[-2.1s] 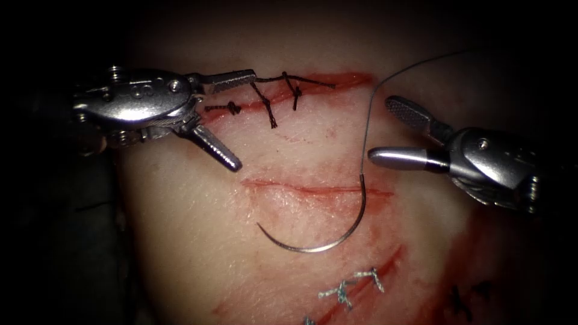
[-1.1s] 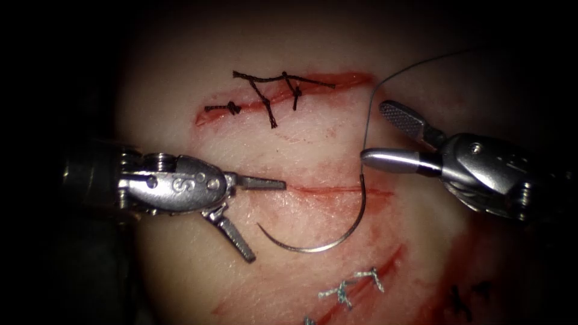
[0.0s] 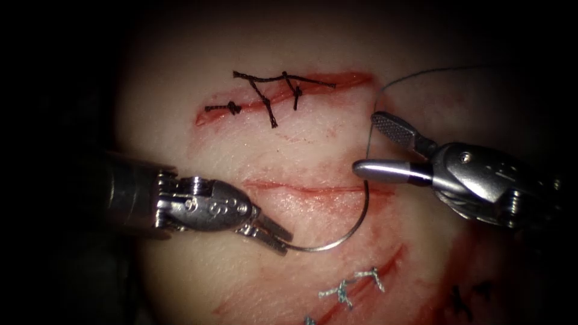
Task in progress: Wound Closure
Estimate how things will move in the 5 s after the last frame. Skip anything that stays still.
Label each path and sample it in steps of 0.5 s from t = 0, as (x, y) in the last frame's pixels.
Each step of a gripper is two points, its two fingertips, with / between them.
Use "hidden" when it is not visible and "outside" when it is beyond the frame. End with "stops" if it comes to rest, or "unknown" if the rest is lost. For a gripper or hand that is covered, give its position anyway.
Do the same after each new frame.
curved suture needle: (328, 231) (321, 199) (313, 187) (306, 183) (304, 181) (304, 179) (294, 171) (286, 162) (301, 158) (294, 146) (287, 133)
light blue suture thread: (402, 83) (323, 50) (303, 50) (288, 53) (285, 55) (285, 56) (292, 48) (303, 39) (327, 32) (357, 34) (387, 36)
left gripper: (292, 238)/(285, 252) (284, 227)/(279, 239) (277, 226)/(275, 236) (281, 228)/(279, 236) (281, 226)/(279, 235) (279, 224)/(278, 232) (248, 171)/(270, 227) (212, 116)/(251, 210) (184, 99)/(194, 152) (211, 146)/(216, 184) (238, 192)/(237, 216)
right gripper: (373, 116)/(354, 168) (403, 109)/(385, 159) (378, 141)/(349, 183) (352, 131)/(313, 165) (329, 125)/(296, 152) (307, 124)/(283, 144) (290, 108)/(275, 124) (280, 91)/(273, 104) (294, 84)/(288, 98) (291, 71)/(285, 87) (288, 58)/(282, 76)

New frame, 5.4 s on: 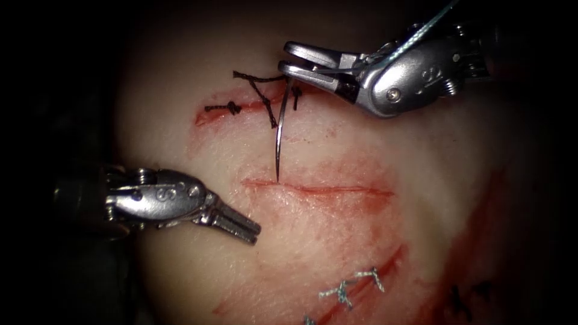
curved suture needle: (282, 124) (290, 135) (292, 144) (291, 143) (291, 135) (288, 142) (284, 149) (282, 151) (281, 150) (280, 151) (279, 164)
light blue suture thread: (411, 38) (401, 124) (396, 162) (392, 164) (387, 162) (382, 174) (374, 187) (373, 192) (370, 199) (368, 204) (366, 212)
left gripper: (259, 229)/(255, 242) (286, 225)/(282, 239) (307, 226)/(304, 237) (309, 221)/(307, 230) (299, 210)/(298, 219) (292, 218)/(291, 227) (288, 224)/(287, 231) stops
right gripper: (285, 47)/(279, 67) (287, 75)/(281, 93) (286, 92)/(280, 109) (284, 92)/(278, 108) (283, 85)/(277, 101) (277, 96)/(272, 111) (267, 111)/(263, 126) (263, 119)/(259, 133) (259, 120)/(256, 135) (257, 123)/(254, 137) (253, 142)/(250, 156)

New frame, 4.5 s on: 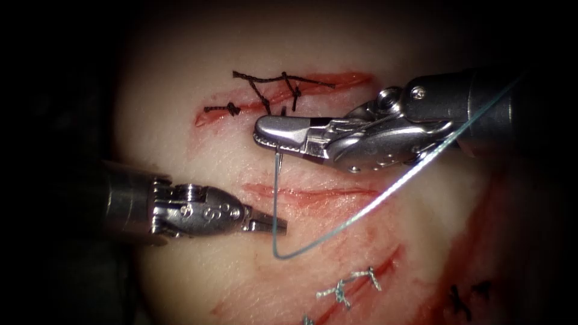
curved suture needle: (280, 151) (279, 164) (278, 169) (278, 169) (279, 186) (278, 190) (280, 196) (280, 193) (279, 190) (271, 187) (269, 189)
light blue suture thread: (368, 204) (366, 212) (361, 209) (363, 188) (348, 152) (315, 88) (303, 66) (313, 65) (320, 63) (291, 63) (269, 70)
left gripper: (287, 224)/(286, 231) (287, 224)/(286, 232) (286, 225)/(285, 233) (283, 242)/(280, 250) (279, 244)/(276, 253) (279, 243)/(276, 252) (271, 228)/(266, 249) (271, 205)/(257, 243) (290, 194)/(262, 249) (301, 202)/(285, 236) (297, 203)/(296, 215)
right gripper: (257, 123)/(254, 137) (253, 142)/(250, 156) (248, 148)/(247, 162) (248, 131)/(247, 145) (247, 138)/(247, 153) (251, 128)/(250, 145) (260, 127)/(256, 144) (267, 123)/(263, 139) (269, 119)/(265, 135) (277, 103)/(261, 144) (282, 89)/(260, 145)

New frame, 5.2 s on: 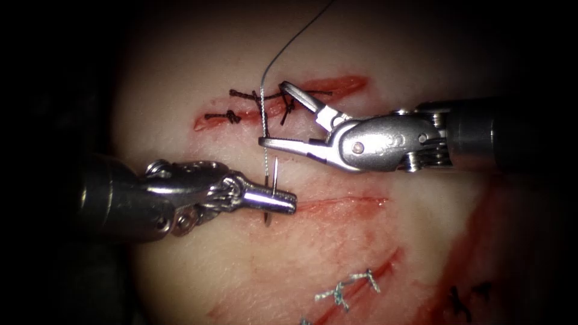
curved suture needle: (270, 191) (224, 141) (184, 109) (144, 77) (94, 45) (97, 169) (99, 190) (103, 188) (107, 191) stops
light blue suture thread: (267, 74) (285, 89) (283, 116) (285, 169) (286, 196) (280, 205) (280, 208) (280, 208) (287, 205) (310, 203) (343, 203)
left gripper: (295, 199)/(294, 209) (248, 98)/(250, 108) (203, 53)/(207, 64) (159, 23)/(162, 29) outside (118, 190)/(115, 198) (119, 180)/(115, 187) (123, 179)/(119, 187) (126, 183)/(123, 190) (129, 182)/(125, 190) (130, 177)/(127, 185)
right gripper: (282, 86)/(260, 142) (236, 167)/(237, 178) (219, 225)/(225, 236) (293, 291)/(301, 299) (405, 323)/(414, 324) (396, 228)/(380, 259) (347, 224)/(316, 262) (323, 210)/(290, 246) (323, 210)/(304, 232) (331, 219)/(325, 228) outside

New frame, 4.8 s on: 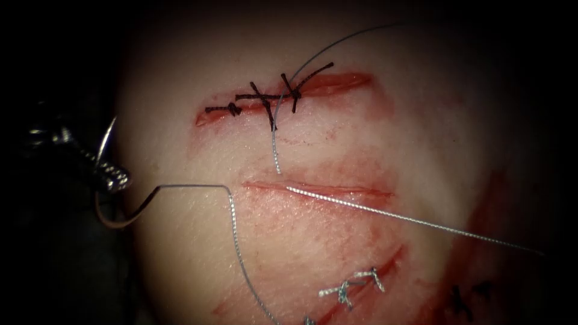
curved suture needle: (108, 189) (111, 189) (116, 193) (121, 196) (121, 197) (121, 197) (121, 197) (121, 195) stops
light blue suture thread: (334, 203) (346, 208) (321, 226) (322, 224) (328, 218) (334, 212) (337, 207) (327, 201) (318, 195) stops
left gripper: (129, 177)/(126, 185) (133, 178)/(129, 186) (138, 182)/(135, 190) (143, 186)/(138, 195) (143, 187)/(139, 196) (143, 187)/(139, 196) (144, 187)/(139, 196) (143, 185)/(139, 194) stops
right gripper: outside outside outside (332, 195)/(313, 220) (374, 209)/(361, 228) (416, 222)/(408, 236) (450, 233)/(446, 242) outside outside (365, 173)/(359, 198) (381, 181)/(377, 202)

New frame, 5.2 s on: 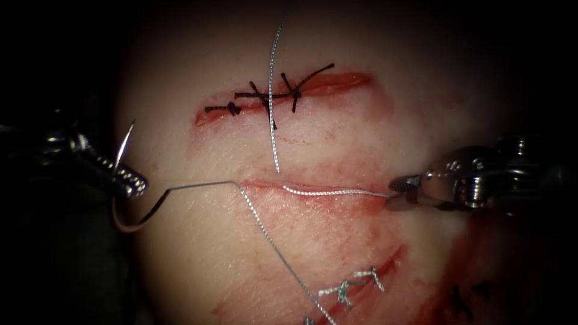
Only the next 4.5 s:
curved suture needle: (123, 192) (123, 192) (123, 192) (123, 192) (123, 192) (123, 192) (124, 193) (125, 193) (164, 199) (213, 206)
light blue suture thread: (316, 194) (321, 197) (325, 194) (325, 199) (325, 199) (325, 199) (325, 199) (327, 200) (334, 195) (344, 188)
left gripper: (146, 182)/(142, 191) (145, 184)/(142, 192) (145, 183)/(142, 192) (145, 183)/(142, 192) (146, 183)/(142, 192) (147, 183)/(143, 192) (149, 184)/(144, 193) (149, 185)/(144, 193) (183, 220)/(177, 232) (227, 263)/(218, 280)
right gripper: (389, 184)/(386, 204) (431, 197)/(428, 206) outside outside outside (408, 182)/(401, 220) (397, 188)/(395, 200) (417, 192)/(414, 202) (399, 161)/(391, 182) (369, 121)/(357, 155)

